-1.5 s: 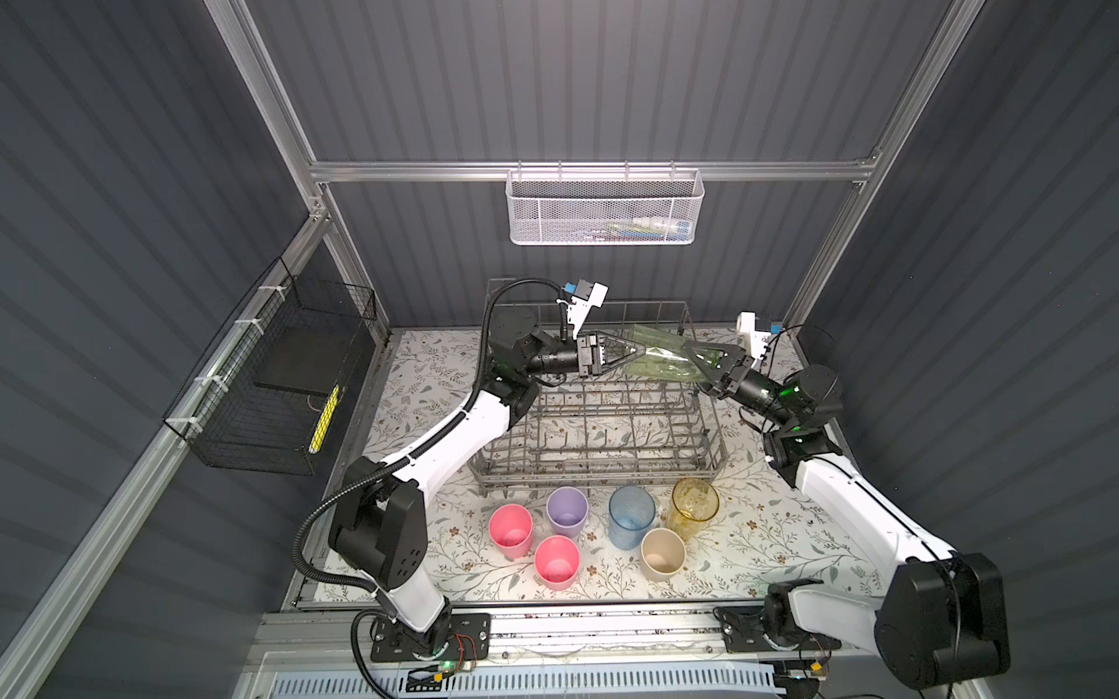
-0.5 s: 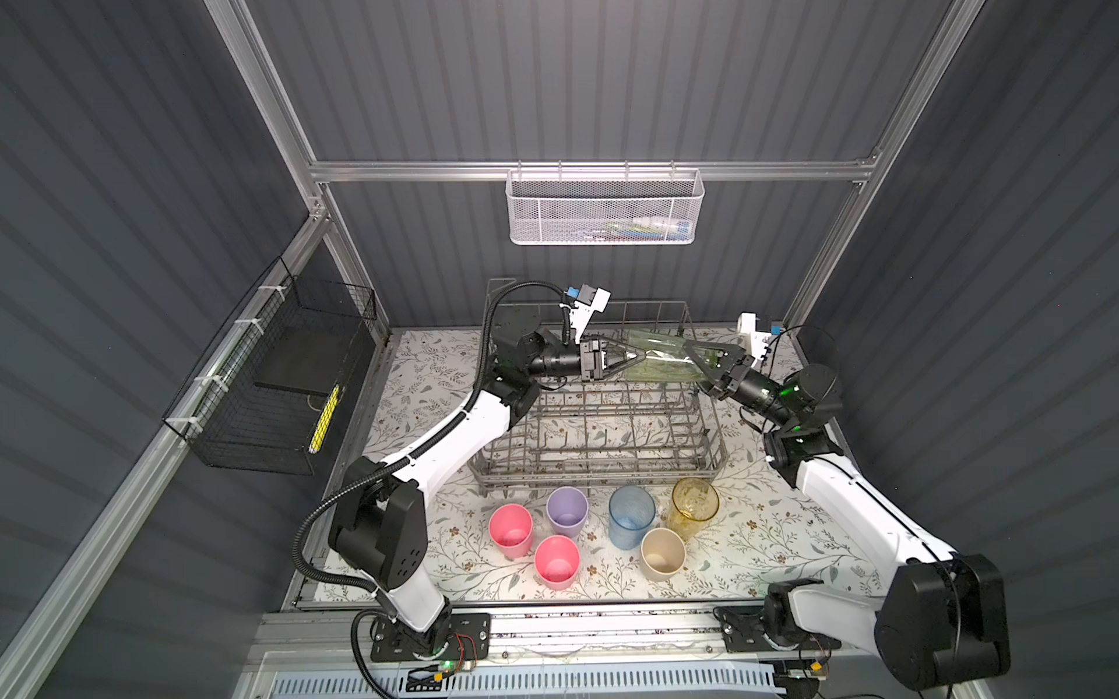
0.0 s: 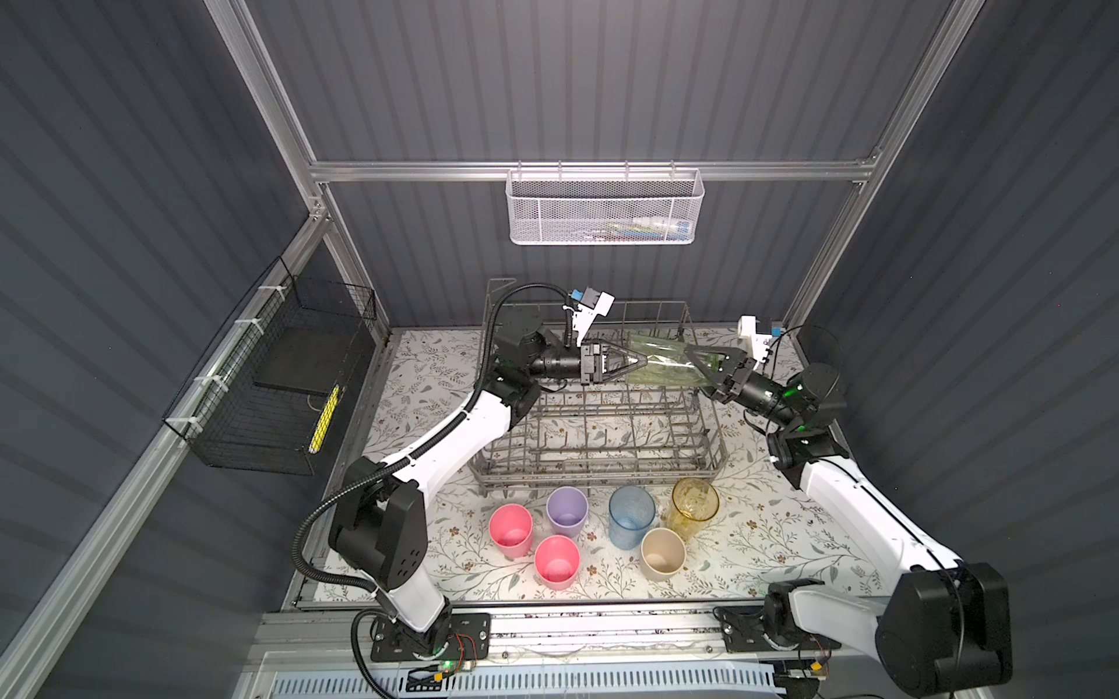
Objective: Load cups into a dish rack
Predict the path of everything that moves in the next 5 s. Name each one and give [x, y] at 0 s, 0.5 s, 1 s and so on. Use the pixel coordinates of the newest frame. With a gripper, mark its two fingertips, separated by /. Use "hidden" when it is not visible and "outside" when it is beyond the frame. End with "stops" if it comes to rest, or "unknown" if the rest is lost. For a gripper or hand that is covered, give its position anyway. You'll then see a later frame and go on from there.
green translucent cup: [664, 362] [668, 361] [671, 360] [674, 359] [675, 357] [678, 353] [683, 348] [680, 357] [677, 371] [674, 386] [671, 397]
left gripper: [649, 360]/[647, 356] [648, 357]/[646, 356] [647, 353]/[644, 356] [638, 350]/[635, 355] [616, 347]/[613, 352] [598, 347]/[596, 353] [598, 363]/[596, 368] [596, 375]/[594, 380] stops
right gripper: [684, 353]/[685, 363] [686, 355]/[687, 365] [688, 357]/[689, 368] [690, 357]/[691, 367] [691, 354]/[693, 363] [692, 348]/[695, 358] [688, 337]/[699, 349] [677, 344]/[695, 355] [669, 358]/[690, 367] [662, 374]/[686, 379] [657, 385]/[685, 388]

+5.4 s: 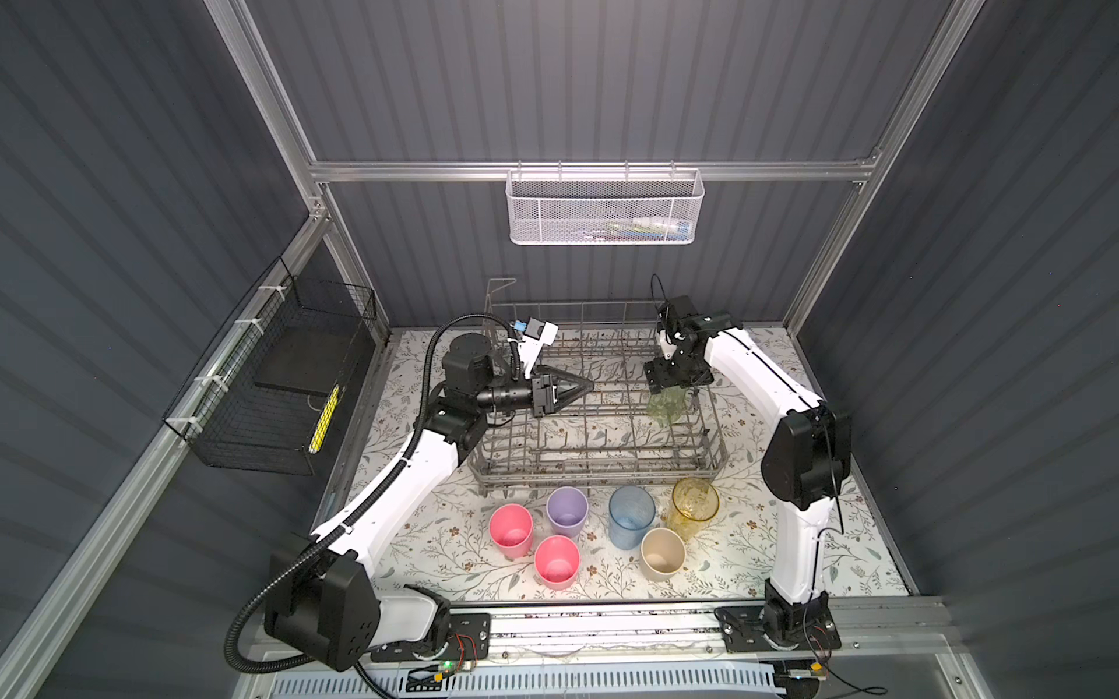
amber translucent cup: [691, 507] [691, 507] [691, 507] [691, 507] [691, 507] [691, 507] [691, 510] [705, 505] [723, 475] [699, 421] [647, 372]
left gripper: [594, 383]/[593, 386] [596, 383]/[594, 386] [598, 379]/[597, 383] [601, 368]/[600, 374] [602, 365]/[600, 370] stops
right gripper: [652, 386]/[685, 388] [654, 381]/[691, 379] [685, 404]/[705, 418] [695, 472]/[708, 493] [701, 498]/[713, 519] [703, 502]/[715, 521] [703, 503]/[712, 517] [717, 500]/[724, 510] [746, 473]/[751, 480] [736, 418]/[740, 425] [684, 372]/[688, 377]

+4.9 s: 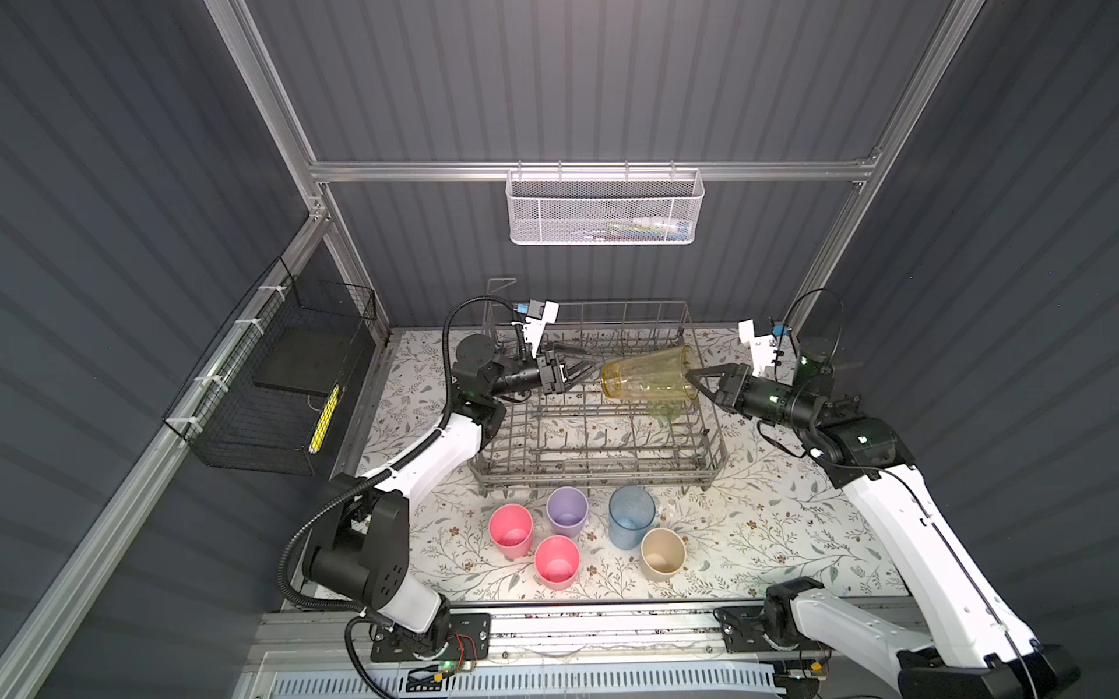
amber translucent cup: [649, 374] [642, 365] [635, 359] [631, 362] [630, 363] [628, 364] [623, 365] [610, 364] [597, 364] [578, 370] [549, 386]
left gripper: [603, 356]/[598, 372] [611, 363]/[605, 374] [618, 369]/[611, 375] [619, 369]/[612, 374] [618, 368]/[612, 373] [618, 367]/[612, 373] [614, 367]/[609, 370] [604, 368]/[601, 363] [595, 368]/[592, 357] [581, 375]/[576, 359] [561, 390]/[547, 376]
right gripper: [685, 374]/[689, 379] [681, 365]/[684, 370] [676, 359]/[679, 364] [673, 362]/[676, 367] [671, 362]/[675, 369] [669, 363]/[674, 371] [677, 368]/[683, 377] [701, 380]/[707, 389] [725, 391]/[732, 400] [739, 402]/[746, 411] [736, 412]/[743, 421]

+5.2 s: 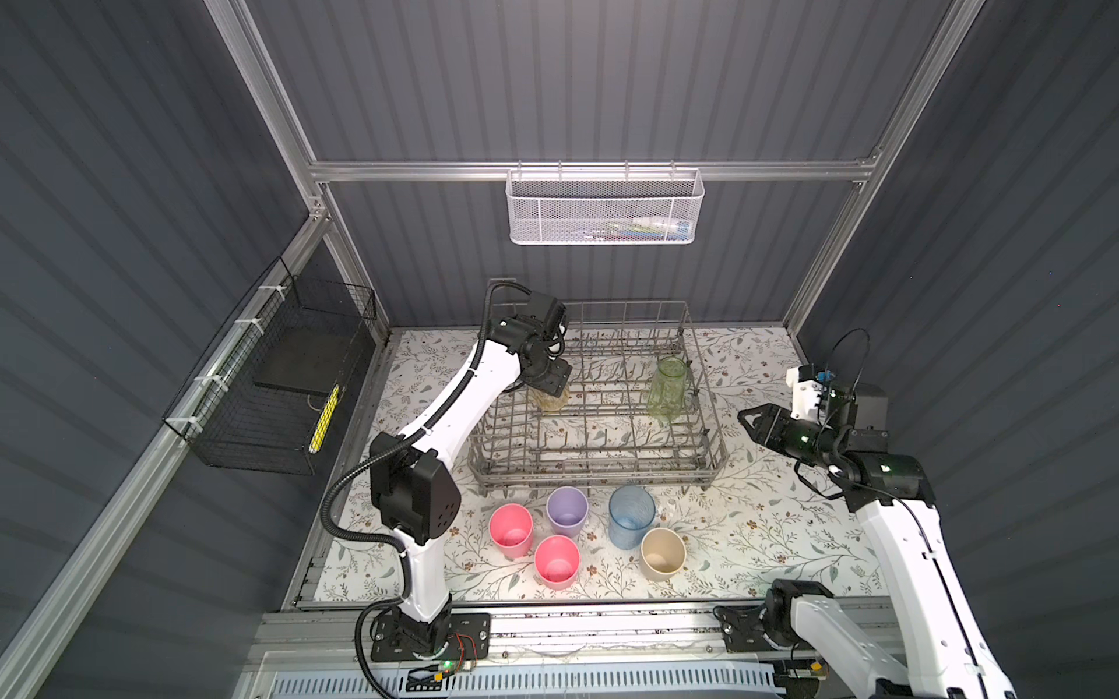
left gripper: [565, 390]/[547, 376] [571, 393]/[549, 382] [575, 392]/[550, 379] [579, 390]/[550, 375] [580, 385]/[549, 369] [569, 374]/[545, 356] stops
right gripper: [738, 414]/[745, 423] [735, 413]/[742, 421] [733, 412]/[740, 421] [732, 412]/[739, 421] [725, 414]/[733, 425] [691, 434]/[705, 452] [640, 500]/[665, 520] [615, 524]/[643, 540] [612, 528]/[637, 542] [613, 531]/[632, 541] [628, 513]/[639, 519]

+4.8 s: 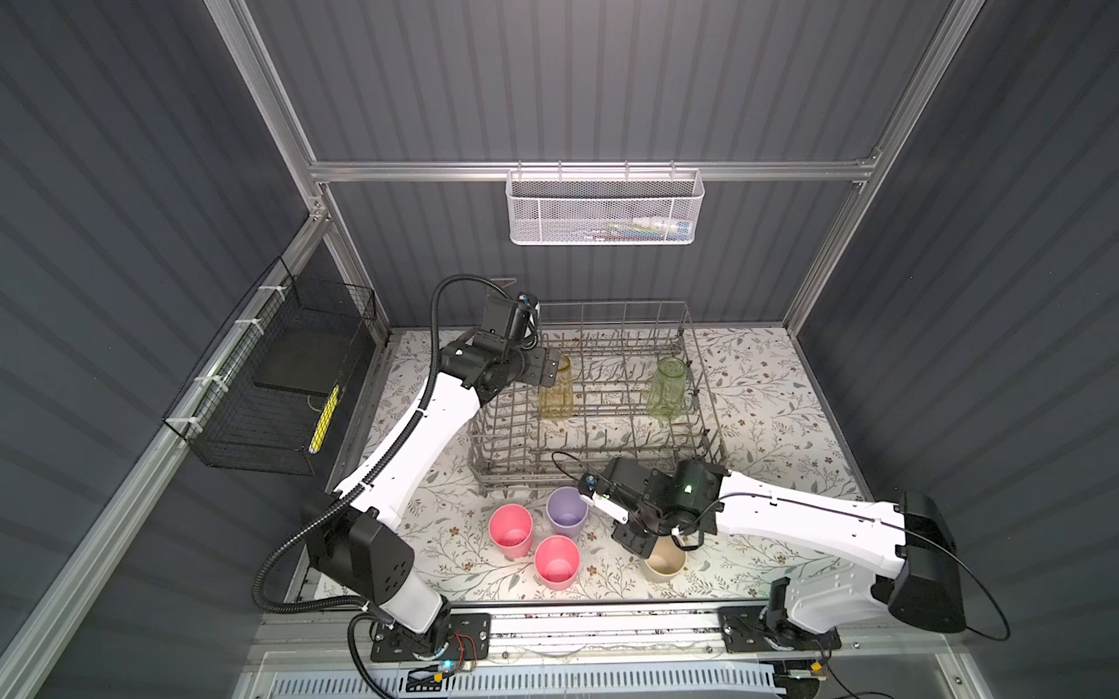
blue translucent cup: hidden hidden [668, 411] [649, 390] [636, 372] [631, 372] stops
left gripper: [556, 383]/[547, 358] [560, 378]/[556, 354] [564, 373]/[565, 350] [575, 348]/[570, 362] [591, 363]/[584, 370] [614, 377]/[607, 381] stops
right gripper: [617, 533]/[629, 540] [643, 482]/[652, 488] [670, 431]/[676, 437] [666, 388]/[670, 393] [659, 367]/[663, 372] [654, 365]/[657, 370] [650, 367]/[653, 372] [648, 366]/[651, 371] [649, 367]/[653, 373] [659, 369]/[663, 377] [678, 374]/[682, 384]

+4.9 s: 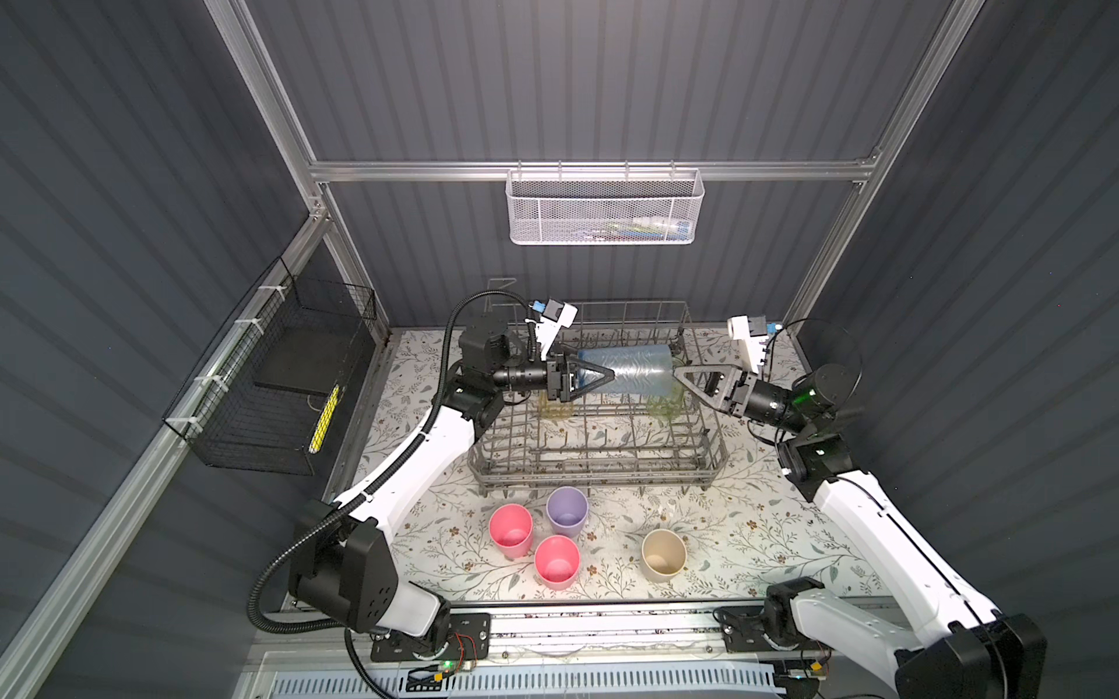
blue translucent cup: [628, 370] [615, 365] [606, 362] [608, 372] [605, 382] stops
left gripper: [615, 372]/[610, 376] [608, 369]/[606, 362] [602, 369]/[605, 353] [602, 378]/[612, 361] [600, 388]/[615, 370] [601, 391]/[619, 374] [605, 394]/[623, 377] [609, 393]/[630, 374] [616, 387]/[637, 362] [614, 363]/[634, 334] [608, 366]/[628, 335]
right gripper: [673, 370]/[677, 381] [699, 386]/[705, 396] [721, 399]/[728, 410] [724, 405]/[731, 415] [724, 410]/[731, 420] [722, 412]/[729, 420] [720, 411]/[727, 419] [718, 411]/[725, 419] [718, 411]/[725, 420] [704, 432]/[716, 448] [681, 504]/[700, 524]

